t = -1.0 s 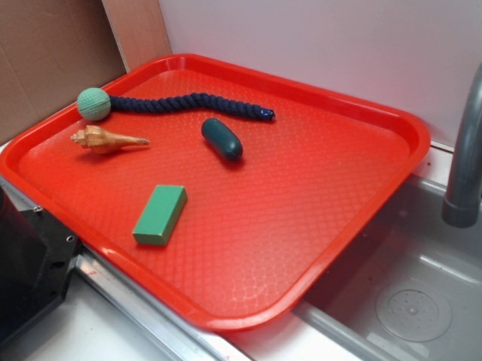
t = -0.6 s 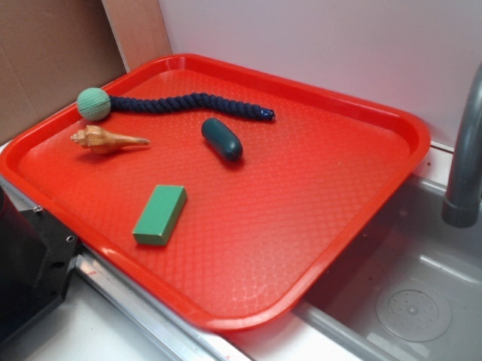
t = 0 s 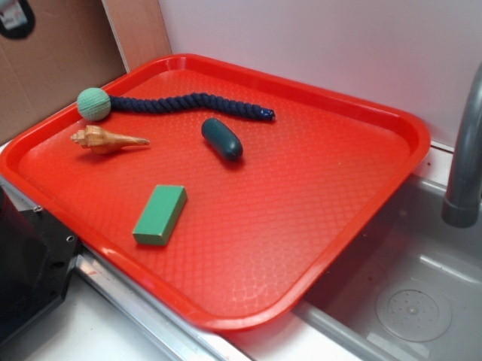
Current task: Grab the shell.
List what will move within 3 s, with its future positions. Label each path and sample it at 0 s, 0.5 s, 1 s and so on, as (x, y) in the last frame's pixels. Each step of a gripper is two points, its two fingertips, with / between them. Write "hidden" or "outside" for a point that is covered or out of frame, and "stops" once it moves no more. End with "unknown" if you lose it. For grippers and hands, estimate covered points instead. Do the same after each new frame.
orange spiral seashell: (105, 140) (105, 140) (105, 140) (105, 140) (105, 141) (97, 130) (101, 75)
robot's right gripper: (11, 9)/(29, 33) (63, 50)/(65, 80) (94, 95)/(94, 124) (110, 123)/(106, 153) (113, 138)/(109, 165) (105, 141)/(102, 162) (101, 85)/(115, 103)

